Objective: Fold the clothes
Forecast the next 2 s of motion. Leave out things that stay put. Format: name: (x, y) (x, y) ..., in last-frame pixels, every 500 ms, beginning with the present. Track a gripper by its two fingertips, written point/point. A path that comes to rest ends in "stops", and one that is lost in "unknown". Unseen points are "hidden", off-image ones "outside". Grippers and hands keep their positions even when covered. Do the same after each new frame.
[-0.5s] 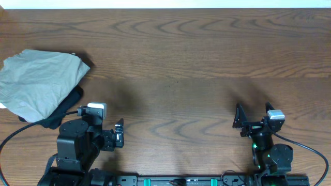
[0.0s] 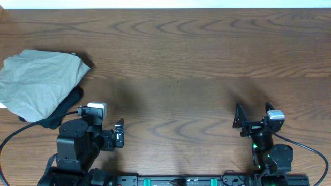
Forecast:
robot's left gripper: (94, 116)/(123, 120) (93, 120)/(123, 124) (97, 112)/(125, 116) (97, 102)/(124, 105) (97, 104)/(125, 106)

